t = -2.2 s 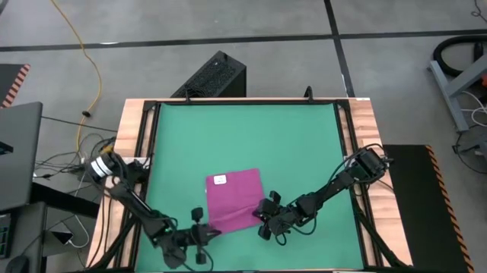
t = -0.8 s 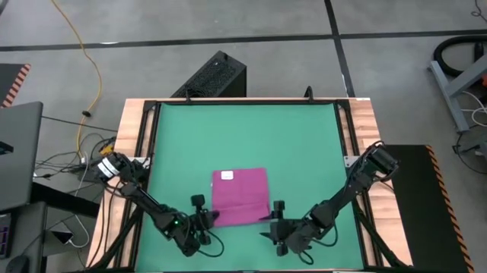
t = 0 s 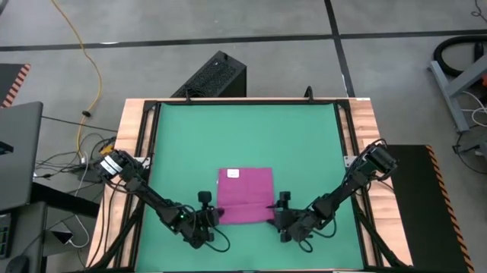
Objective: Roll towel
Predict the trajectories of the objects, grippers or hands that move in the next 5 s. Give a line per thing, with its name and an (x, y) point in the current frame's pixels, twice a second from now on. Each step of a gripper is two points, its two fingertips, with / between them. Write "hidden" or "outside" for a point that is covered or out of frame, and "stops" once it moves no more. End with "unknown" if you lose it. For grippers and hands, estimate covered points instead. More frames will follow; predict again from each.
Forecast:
magenta towel: (246, 195) (247, 195) (247, 195) (247, 195) (247, 196) (243, 196) (246, 199) (247, 200) (241, 202) (237, 200) (233, 201)
robot's left gripper: (222, 210)/(222, 210) (223, 209)/(223, 209) (223, 209)/(223, 209) (223, 210)/(223, 210) (224, 214)/(224, 214) (228, 214)/(228, 214) (229, 215)/(229, 215) (228, 222)/(228, 223) (227, 227)/(227, 227) stops
robot's right gripper: (267, 222)/(267, 208) (266, 231)/(265, 216) (266, 224)/(267, 211) (269, 216)/(271, 204) (270, 210)/(271, 208) (268, 213)/(268, 212) (267, 221)/(267, 220) (269, 215)/(270, 215) (264, 210)/(265, 209) (262, 200)/(262, 199) (259, 196)/(259, 196)

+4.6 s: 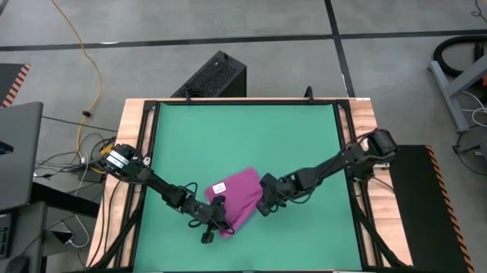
magenta towel: (236, 200) (232, 201) (232, 202) (237, 202) (235, 204) (234, 205) (233, 204) (234, 204) (239, 207) (242, 210) (240, 212)
robot's left gripper: (226, 229)/(226, 229) (226, 231)/(226, 231) (227, 230)/(227, 230) (238, 214)/(238, 214) (239, 213)/(239, 213) (237, 216)/(237, 216) (237, 216)/(237, 216) (238, 213)/(238, 213) (244, 202)/(244, 202) (248, 208)/(248, 208) (245, 212)/(245, 212)
robot's right gripper: (261, 198)/(262, 197) (258, 198)/(259, 198) (258, 203)/(258, 202) (261, 209)/(261, 208) (262, 211)/(262, 210) (259, 203)/(259, 202) (255, 196)/(255, 196) (261, 205)/(261, 204) (263, 212)/(263, 211) (265, 220)/(265, 219) (266, 211)/(266, 210)

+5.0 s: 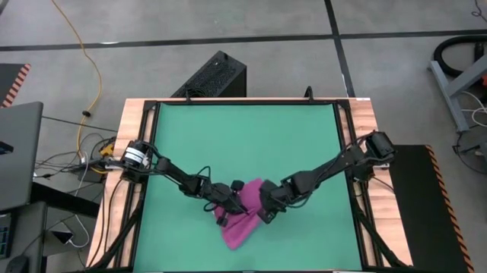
magenta towel: (240, 212) (239, 212) (242, 212) (244, 212) (245, 211) (245, 208) (244, 205) (243, 201) (240, 197) (236, 195) (232, 192)
robot's left gripper: (245, 212)/(245, 212) (243, 215)/(243, 215) (245, 206)/(245, 206) (247, 209)/(247, 209) (244, 209)/(244, 209) (233, 226)/(233, 226) (233, 243)/(233, 243) (237, 230)/(237, 230) (233, 218)/(233, 218) (231, 217)/(231, 217) (227, 215)/(227, 215)
robot's right gripper: (266, 211)/(266, 210) (264, 205)/(264, 204) (268, 214)/(268, 214) (266, 219)/(266, 218) (268, 215)/(268, 215) (268, 212)/(269, 212) (267, 208)/(267, 208) (264, 207)/(265, 207) (264, 207)/(265, 207) (258, 199)/(259, 199) (256, 196)/(260, 193)

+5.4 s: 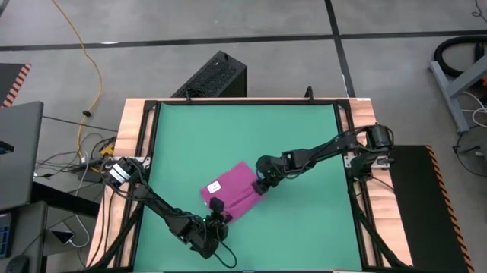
robot's left gripper: (227, 215)/(227, 215) (223, 212)/(223, 212) (225, 204)/(225, 204) (222, 198)/(222, 198) (222, 196)/(222, 196) (222, 194)/(222, 194) (221, 207)/(221, 207) (219, 205)/(219, 205) (213, 200)/(213, 200) (212, 200)/(212, 200) (217, 205)/(217, 205)
robot's right gripper: (254, 190)/(260, 186) (256, 192)/(257, 184) (247, 205)/(247, 199) (248, 208)/(247, 202) (246, 207)/(245, 202) (242, 201)/(242, 195) (242, 197)/(242, 192) (242, 198)/(242, 193) (237, 198)/(236, 192) (237, 177)/(238, 172) (251, 185)/(253, 180)

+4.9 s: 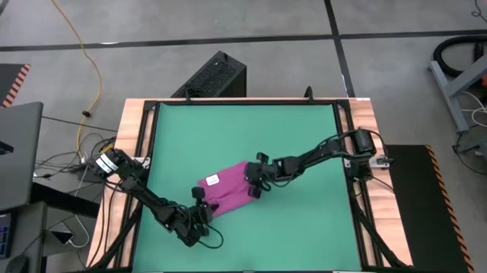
magenta towel: (228, 189) (238, 201) (242, 205) stops
robot's left gripper: (215, 204)/(215, 204) (219, 205)/(219, 205) (220, 207)/(220, 207) (220, 208)/(220, 208) (219, 207)/(219, 207) (218, 207)/(218, 207) (218, 208)/(218, 208) (220, 210)/(220, 210) (224, 206)/(224, 206) stops
robot's right gripper: (249, 181)/(250, 176) (258, 204)/(261, 199) (259, 202)/(262, 197) (256, 229)/(257, 221) (257, 237)/(257, 222) (261, 229)/(264, 215) (263, 220)/(266, 213) (262, 223)/(263, 222) (259, 223)/(259, 222) (260, 221)/(261, 221) (263, 222)/(264, 222)

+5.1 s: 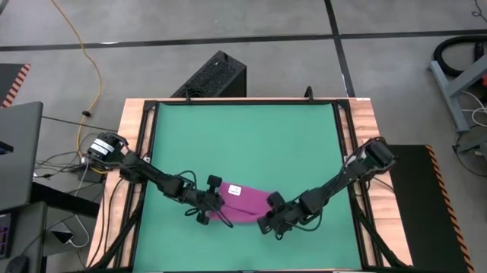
magenta towel: (243, 203) (243, 207) (245, 209) (246, 208) (247, 209) (244, 215) (244, 216) (244, 217) (243, 217) (242, 216) (240, 212)
robot's left gripper: (224, 203)/(224, 203) (223, 207)/(223, 207) (227, 207)/(227, 207) (230, 215)/(230, 215) (229, 217)/(229, 217) (226, 229)/(226, 229) (225, 235)/(225, 235) (233, 224)/(233, 224) (229, 226)/(229, 226) (225, 230)/(225, 230) (225, 227)/(225, 227)
robot's right gripper: (263, 221)/(263, 221) (266, 222)/(266, 222) (269, 224)/(270, 224) (268, 223)/(269, 223) (271, 229)/(271, 228) (270, 226)/(271, 225) (266, 220)/(267, 220) (268, 219)/(269, 218) (266, 214)/(266, 214) (266, 211)/(267, 211) (265, 208)/(266, 208)

